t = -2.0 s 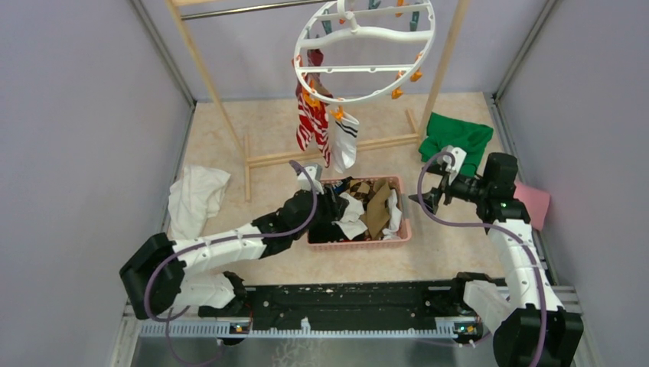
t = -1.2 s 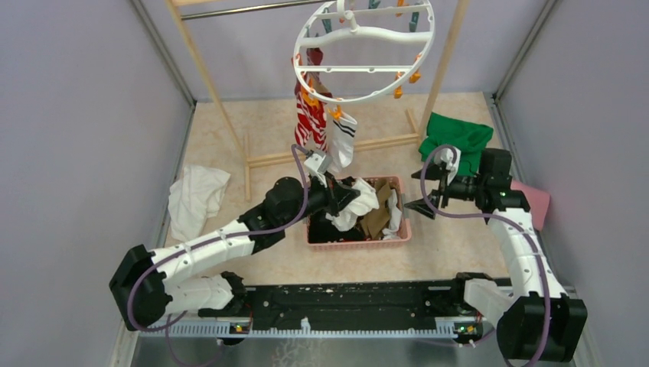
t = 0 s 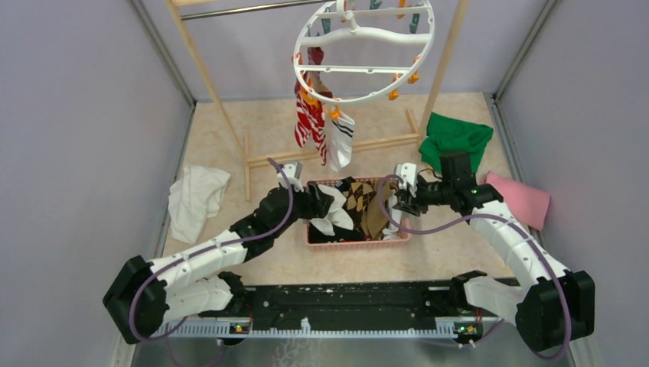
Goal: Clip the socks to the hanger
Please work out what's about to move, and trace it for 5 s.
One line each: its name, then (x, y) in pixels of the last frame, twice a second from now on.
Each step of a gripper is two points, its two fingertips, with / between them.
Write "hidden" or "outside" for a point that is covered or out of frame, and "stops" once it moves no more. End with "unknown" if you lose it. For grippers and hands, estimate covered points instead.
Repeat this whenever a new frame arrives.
white sock with black stripes: (392, 216) (392, 216) (389, 212) (385, 209) (381, 205) (369, 205) (361, 203) (361, 205) (356, 214) (346, 219) (352, 220)
robot's left gripper: (314, 196)/(333, 197) (302, 191)/(324, 197) (300, 195)/(322, 201) (309, 200)/(327, 211) (329, 210)/(340, 227) (340, 218)/(348, 235) (360, 211)/(378, 232) (368, 210)/(368, 210) (357, 217)/(357, 217) (349, 213)/(349, 213) (356, 210)/(356, 210)
robot's right gripper: (392, 206)/(394, 195) (387, 215)/(391, 202) (393, 217)/(395, 212) (395, 206)/(395, 206) (388, 196)/(387, 195) (375, 191)/(375, 190) (369, 183)/(369, 182) (368, 181)/(368, 181) (380, 181)/(386, 165) (391, 230)/(383, 204) (378, 215)/(377, 210)

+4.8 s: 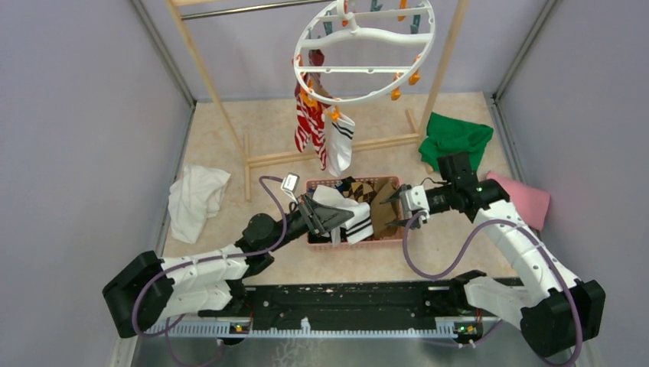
white sock with black stripes: (350, 221) (356, 218) (359, 213) (358, 211) (358, 211) (356, 210) stops
robot's left gripper: (353, 213)/(353, 213) (359, 206)/(359, 206) (358, 200)/(358, 200) (363, 204)/(363, 204) (367, 204)/(367, 204) (361, 198)/(361, 198) (360, 197)/(360, 197) (341, 190)/(349, 195) (321, 202)/(335, 235) (348, 199)/(355, 225) (352, 201)/(353, 204)
robot's right gripper: (384, 223)/(379, 205) (373, 213)/(371, 206) (375, 214)/(372, 201) (372, 200)/(370, 182) (372, 215)/(368, 199) (380, 209)/(379, 190) (367, 211)/(367, 208) (367, 208)/(367, 207) (364, 203)/(364, 203) stops

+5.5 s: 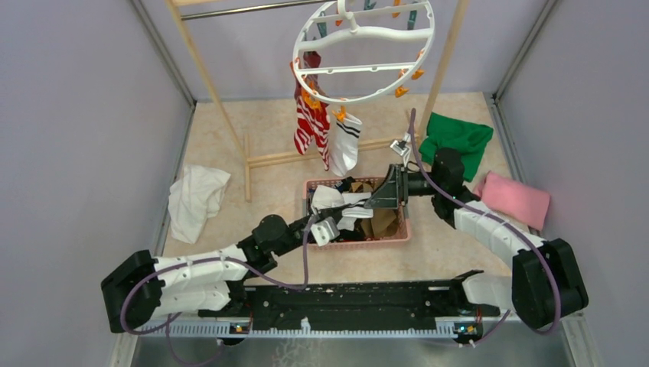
white sock with black stripes: (353, 209) (350, 215) (357, 216) (366, 217) (370, 222) (392, 204) stops
white sock with black stripes: (345, 143) (346, 144) (346, 144) (348, 144) (347, 144) (348, 144) (348, 144) (348, 144) (349, 143) (337, 139) (304, 132)
red and white striped socks: (311, 121) (313, 122) (313, 122) (314, 122) (313, 122) (314, 122) (314, 122) (313, 122) (314, 122) (308, 118) (295, 103)
robot's left gripper: (352, 206)/(352, 206) (350, 218)/(350, 218) (365, 215)/(365, 215) (367, 214)/(367, 214) (360, 206)/(363, 211) (330, 179)/(346, 202) (332, 140)/(356, 153) (345, 162)/(377, 165) (340, 153)/(366, 153) (332, 146)/(333, 146) (296, 134)/(296, 134)
robot's right gripper: (364, 203)/(363, 201) (388, 218)/(383, 189) (382, 230)/(374, 205) (375, 211)/(374, 205) (377, 206)/(377, 205) (403, 182)/(403, 181) stops

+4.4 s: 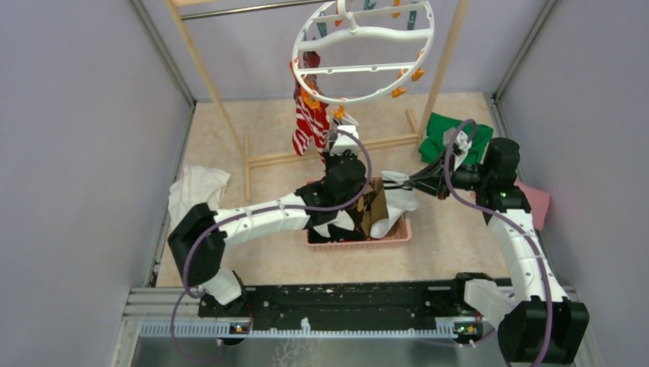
white sock with black stripes: (394, 203) (394, 203) (394, 204) (394, 205) (394, 205) (394, 206) (393, 208) (385, 199) (377, 196) (376, 199) (376, 202)
round white clip hanger: (363, 46) (358, 49) (349, 49) (344, 56) (343, 59) (348, 57) (350, 57) (352, 54) (354, 52) stops
white sock with black stripes: (342, 140) (308, 133) (280, 126) (278, 118) (280, 118) (290, 122) (293, 128) (298, 128) (304, 135) (308, 138) (316, 139)
red and white striped socks: (310, 121) (296, 104) (285, 97) (299, 105) (302, 107) (303, 105) (301, 111) (297, 109) (299, 114) stops
tan and maroon socks: (312, 81) (317, 83) (313, 77) (339, 93) (344, 99) (341, 89) (334, 95) (325, 86) (324, 90) (323, 87) (322, 84)
robot's left gripper: (337, 147)/(338, 147) (299, 136)/(299, 136) (270, 126)/(271, 126) (270, 117)/(272, 117) (276, 123)/(281, 122) (268, 136)/(286, 136) (287, 151)/(300, 167) (325, 186)/(331, 216) (346, 179)/(354, 205) (362, 181)/(368, 200) (369, 183)/(371, 190)
robot's right gripper: (404, 181)/(404, 180) (404, 181)/(404, 180) (404, 182)/(404, 181) (404, 184)/(404, 183) (403, 185)/(403, 184) (403, 186)/(403, 185) (403, 188)/(403, 187) (391, 182)/(391, 181) (377, 181)/(377, 180) stops

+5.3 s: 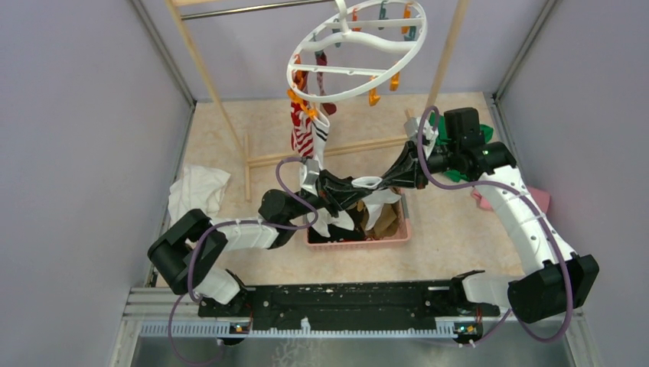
white sock with black stripes: (319, 140) (328, 140) (333, 142) (342, 140) (342, 141) stops
tan and maroon socks: (320, 85) (315, 81) (312, 86) (305, 84) (306, 85) (306, 85) (307, 86) (309, 85) stops
robot's right gripper: (377, 184)/(377, 183) (378, 184)/(377, 183) (380, 191)/(377, 175) (396, 169)/(396, 135) (410, 121)/(415, 99) (403, 114)/(405, 92) (400, 104)/(404, 82) (391, 102)/(394, 80) (383, 103)/(386, 78) stops

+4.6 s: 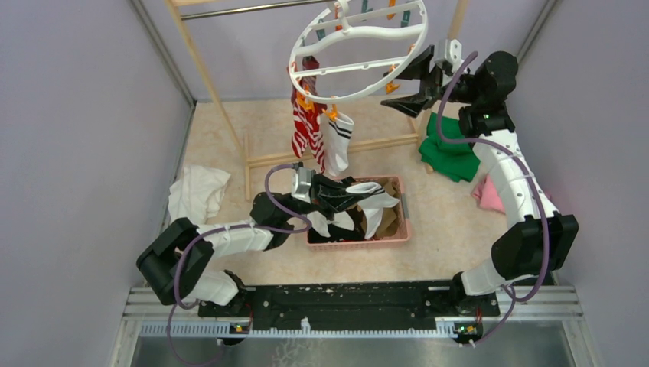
white sock with black stripes: (374, 205) (374, 206) (375, 206) (375, 206) (375, 207) (376, 207) (376, 207) (377, 202) (385, 166) (381, 149) (381, 140)
tan and maroon socks: (311, 85) (314, 86) (315, 86) (317, 86) (318, 86) (319, 86) (321, 84) (327, 79) stops
robot's left gripper: (369, 192)/(369, 192) (369, 194)/(369, 194) (369, 194)/(369, 194) (369, 195)/(369, 195) (369, 195)/(369, 195) (369, 195)/(369, 195) (369, 195)/(369, 195) (369, 194)/(369, 194) (380, 149)/(380, 149) (380, 133)/(380, 133) (385, 122)/(385, 122)
robot's right gripper: (380, 101)/(382, 76) (380, 100)/(382, 75) (381, 99)/(382, 75) (381, 99)/(382, 76) (381, 97)/(382, 75) (379, 94)/(381, 74) (378, 89)/(380, 76) stops

